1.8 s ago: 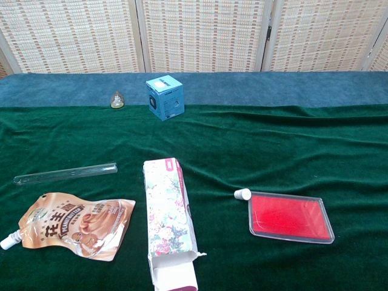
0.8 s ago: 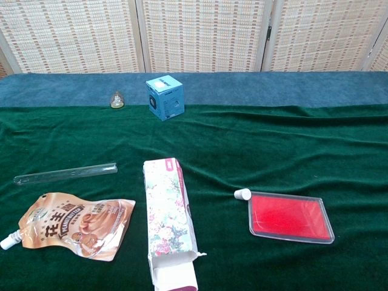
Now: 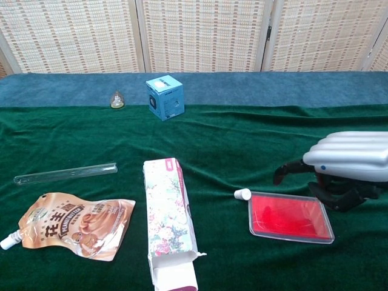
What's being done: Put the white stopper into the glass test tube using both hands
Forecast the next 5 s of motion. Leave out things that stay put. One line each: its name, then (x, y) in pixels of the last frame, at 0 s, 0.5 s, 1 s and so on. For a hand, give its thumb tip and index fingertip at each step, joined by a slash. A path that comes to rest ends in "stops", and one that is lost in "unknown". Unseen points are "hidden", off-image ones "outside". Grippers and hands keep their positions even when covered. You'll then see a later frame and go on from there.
right robot hand: (310, 184)/(276, 183) (270, 195)/(240, 196) (272, 192)/(244, 194) (263, 186)/(236, 187) (257, 176)/(231, 178) (264, 184)/(240, 150) (254, 188)/(246, 162) (251, 192)/(239, 172) (244, 191)/(234, 178) (241, 193)/(232, 184) (239, 193)/(233, 184)

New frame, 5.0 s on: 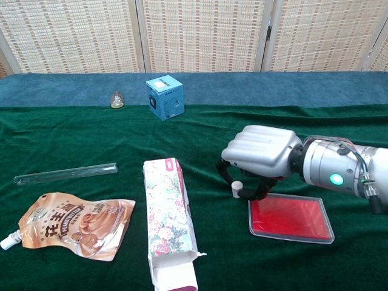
white stopper: (237, 189) (257, 154) (308, 120) (343, 112) (346, 116) (345, 117) (347, 116) (344, 96) (302, 57) (255, 46) (234, 58)
glass test tube: (66, 174) (66, 174) (66, 174) (66, 174) (66, 174) (66, 173) (69, 168) (78, 142) (117, 113) (157, 111) (173, 112)
left robot hand: outside outside (38, 164)/(55, 139) (55, 173)/(68, 150) (61, 180)/(70, 163) (56, 180)/(61, 168) (58, 176)/(62, 165) (67, 151)/(70, 140) (103, 129)/(106, 117) (141, 132)/(143, 119) (157, 136)/(159, 122)
right robot hand: (239, 193)/(233, 184) (260, 157)/(251, 149) (314, 123)/(304, 115) (349, 114)/(339, 107) (352, 117)/(341, 111) (351, 119)/(340, 113) (353, 118)/(342, 111) (350, 97)/(339, 90) (310, 58)/(297, 50) (264, 47)/(251, 38) (243, 58)/(229, 50)

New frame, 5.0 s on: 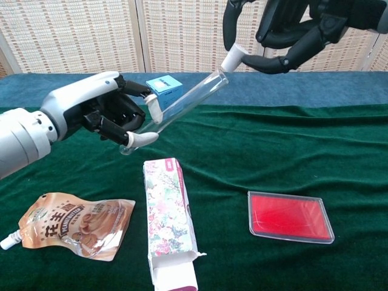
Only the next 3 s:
white stopper: (234, 58) (230, 61) (221, 64) (214, 71) (207, 72) (181, 95) (160, 130)
glass test tube: (173, 112) (176, 110) (174, 111) (168, 114) (162, 114) (138, 123) (116, 140)
left robot hand: (157, 136)/(159, 122) (159, 134)/(161, 121) (162, 135)/(162, 122) (161, 134)/(159, 122) (155, 133)/(153, 122) (131, 139)/(131, 128) (110, 149)/(111, 140)
right robot hand: (243, 58)/(229, 50) (239, 62)/(225, 53) (229, 65)/(216, 57) (222, 72)/(210, 64) (222, 89)/(188, 45) (265, 73)/(228, 16) (320, 66)/(287, 8)

